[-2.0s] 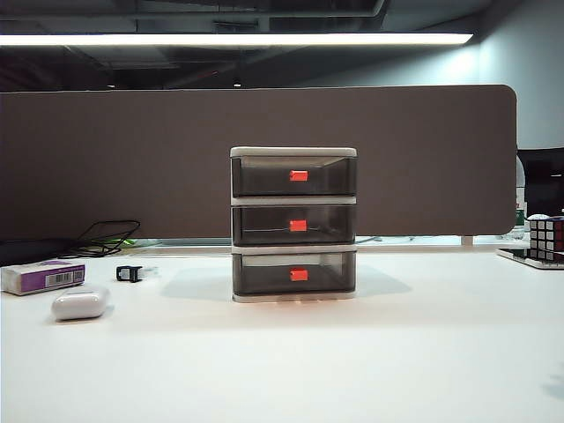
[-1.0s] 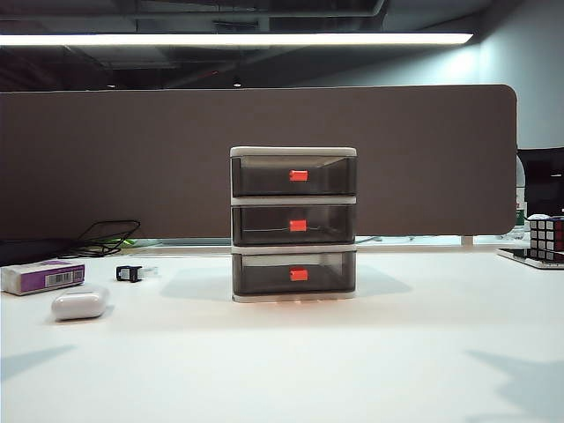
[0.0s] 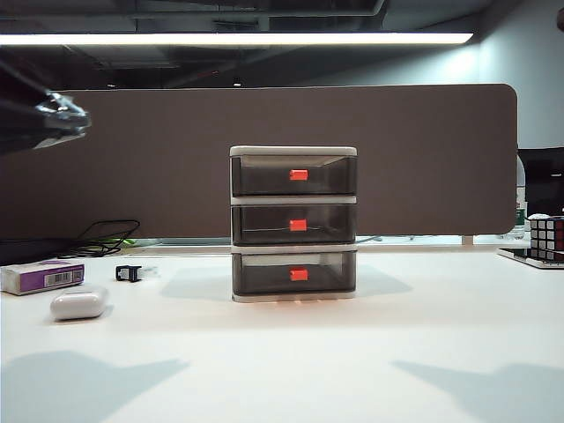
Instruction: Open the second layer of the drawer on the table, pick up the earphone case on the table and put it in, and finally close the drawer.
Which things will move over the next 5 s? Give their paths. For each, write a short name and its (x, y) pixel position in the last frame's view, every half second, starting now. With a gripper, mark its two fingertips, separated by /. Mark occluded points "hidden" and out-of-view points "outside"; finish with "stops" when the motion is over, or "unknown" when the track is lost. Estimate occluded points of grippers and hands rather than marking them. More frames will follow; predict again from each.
robot's left gripper: (85, 138)/(89, 129) (205, 167)/(218, 155) (240, 228)/(277, 198) (263, 176)/(313, 158) (269, 212)/(323, 205) (276, 229)/(328, 216) (285, 221)/(337, 214) (272, 230)/(317, 224) (275, 229)/(306, 225) (289, 227)/(295, 226) (307, 230)/(311, 230)
robot's right gripper: (555, 31)/(555, 31) (533, 32)/(533, 32) (394, 77)/(394, 77) (332, 85)/(332, 85) (308, 127)/(308, 127) (296, 115)/(296, 115) (295, 146)/(295, 146) stops

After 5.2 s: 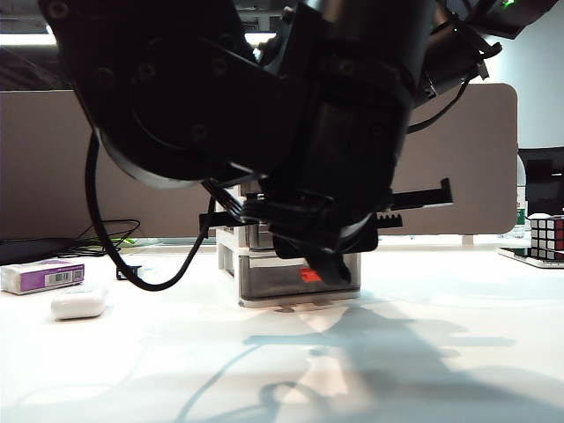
translucent drawer with red handle: (295, 226) (305, 228) (323, 231) (344, 234) (352, 236) stops
robot's left gripper: (320, 231)/(325, 230) (344, 236)/(349, 236) (373, 232)/(378, 232) (416, 232)/(423, 231) (394, 220)/(478, 217) (261, 125)/(330, 137) (67, 124)/(110, 136) (47, 197)/(77, 199) (57, 296)/(46, 340) (85, 263)/(85, 304) (92, 255)/(95, 278)

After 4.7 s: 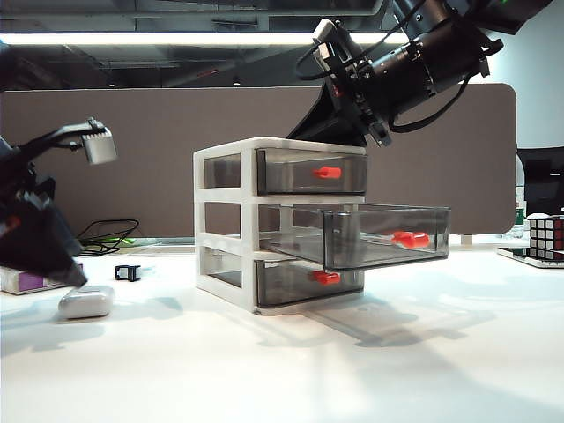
white earphone case: (86, 302) (86, 302) (86, 302) (88, 302) (92, 299) (101, 212) (199, 134) (326, 96) (335, 142) (333, 229) (333, 241)
robot's left gripper: (76, 258)/(78, 291) (91, 273)/(93, 294) (93, 293)/(94, 313) (96, 295)/(98, 314) (98, 304)/(99, 317) (94, 249)/(100, 256) (199, 152)/(203, 150) (323, 107)/(349, 97) (330, 135)/(358, 130) (321, 136)/(357, 132) (388, 114)/(390, 114)

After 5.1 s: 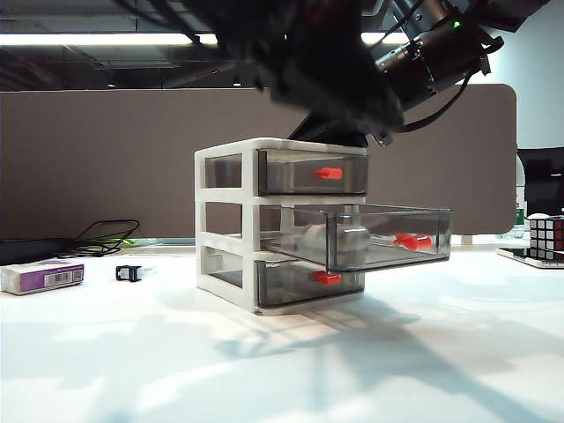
white earphone case: (333, 241) (325, 239) (301, 232) (288, 228) stops
translucent drawer with red handle: (355, 237) (337, 235) (306, 229) (294, 226) (298, 225) stops
white three-drawer cabinet: (280, 226) (280, 226) (280, 226) (288, 225) (298, 224) stops
robot's left gripper: (391, 135)/(394, 133) (376, 236)/(379, 236) (329, 237)/(332, 238) (282, 221)/(285, 222) (286, 223)/(289, 225) (208, 42)/(211, 43) outside (0, 7)/(3, 6) (30, 72)/(33, 71) (37, 159)/(41, 159) (7, 192)/(11, 192)
robot's right gripper: (289, 153)/(289, 153) (290, 153)/(290, 153) (290, 153)/(290, 153) (290, 153)/(290, 153) (288, 152)/(288, 152) (297, 114)/(297, 114) outside (487, 15)/(487, 15) outside outside outside

